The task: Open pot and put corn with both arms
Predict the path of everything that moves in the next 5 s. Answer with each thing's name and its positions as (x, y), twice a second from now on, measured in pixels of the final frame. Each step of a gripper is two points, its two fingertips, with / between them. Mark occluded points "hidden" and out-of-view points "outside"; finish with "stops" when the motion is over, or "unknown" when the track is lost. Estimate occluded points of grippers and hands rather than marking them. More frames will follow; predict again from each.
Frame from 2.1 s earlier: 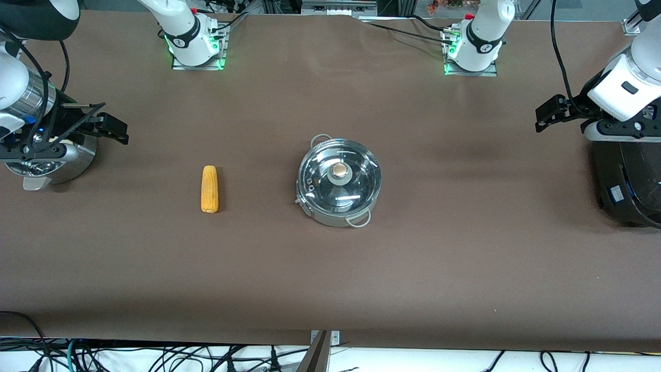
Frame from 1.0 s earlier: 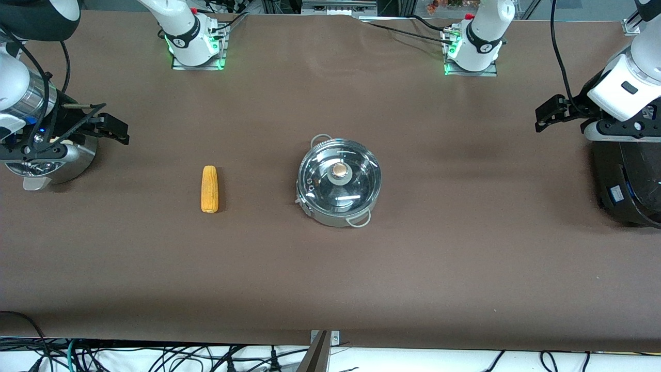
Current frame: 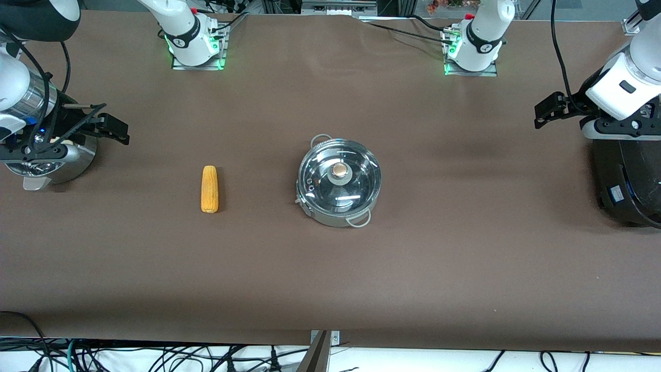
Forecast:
robot's left gripper: (537, 124)/(579, 126) (537, 123)/(579, 125) (537, 123)/(579, 125) (536, 123)/(578, 124) (532, 122)/(574, 124) (496, 121)/(536, 126) (411, 136)/(449, 139) (350, 166)/(384, 168) (329, 165)/(361, 168) (321, 169)/(351, 173) (323, 168)/(352, 172)
robot's right gripper: (86, 141)/(126, 141) (86, 141)/(126, 141) (86, 141)/(126, 141) (86, 141)/(126, 141) (86, 142)/(126, 141) (86, 142)/(126, 141) (86, 142)/(126, 141) (85, 144)/(125, 143) (82, 151)/(122, 151) (89, 168)/(126, 169) (123, 196)/(157, 195)

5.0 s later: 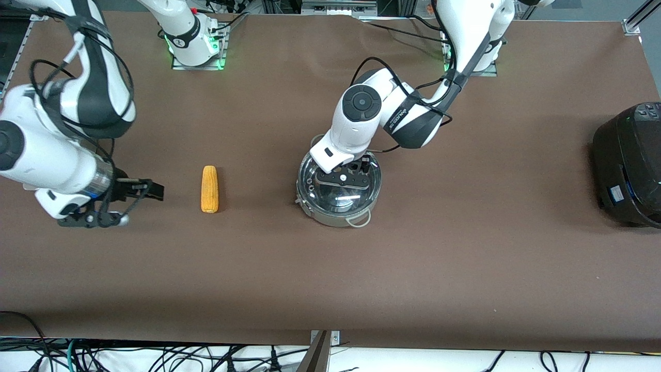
yellow corn cob: (210, 189) (210, 189) (210, 189) (210, 189) (210, 189) (209, 189) (209, 189) (207, 186) (251, 174) (315, 171) (324, 175)
glass pot lid with knob: (340, 177) (340, 177) (340, 176) (350, 164) (409, 179) (466, 194) (480, 202) stops
robot's left gripper: (323, 168)/(352, 172) (330, 169)/(346, 172) (330, 169)/(346, 171) (339, 150)/(357, 152) (399, 169)/(417, 171) (471, 185)/(488, 189) (486, 195)/(501, 200) (475, 196)/(489, 202) (474, 197)/(488, 202) (469, 194)/(495, 203) (488, 179)/(518, 189)
robot's right gripper: (125, 197)/(159, 196) (155, 205)/(186, 204) (179, 202)/(208, 202) (188, 191)/(215, 191) (196, 190)/(214, 190) (202, 193)/(214, 193) (205, 194)/(210, 194) (201, 193)/(206, 193) (245, 179)/(250, 179) (312, 165)/(317, 165) (325, 172)/(330, 173)

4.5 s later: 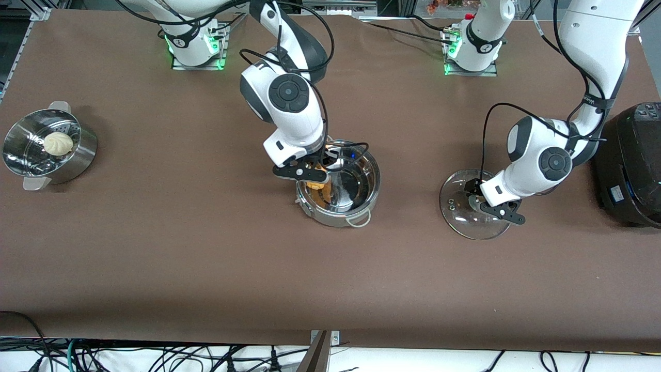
yellow corn cob: (319, 170) (325, 175) (330, 179) (334, 183) stops
robot's left gripper: (469, 194)/(496, 203) (490, 177)/(520, 188) (515, 145)/(553, 152) (530, 122)/(574, 128) (540, 130)/(584, 132) (543, 122)/(585, 123) (543, 117)/(586, 117) stops
robot's right gripper: (314, 165)/(318, 166) (326, 172)/(331, 172) (331, 169)/(337, 170) (326, 168)/(343, 170) (322, 171)/(341, 173) (280, 185)/(312, 187) (204, 191)/(238, 193) (135, 165)/(174, 166) (93, 147)/(134, 145) (78, 121)/(119, 118) (75, 122)/(117, 119)

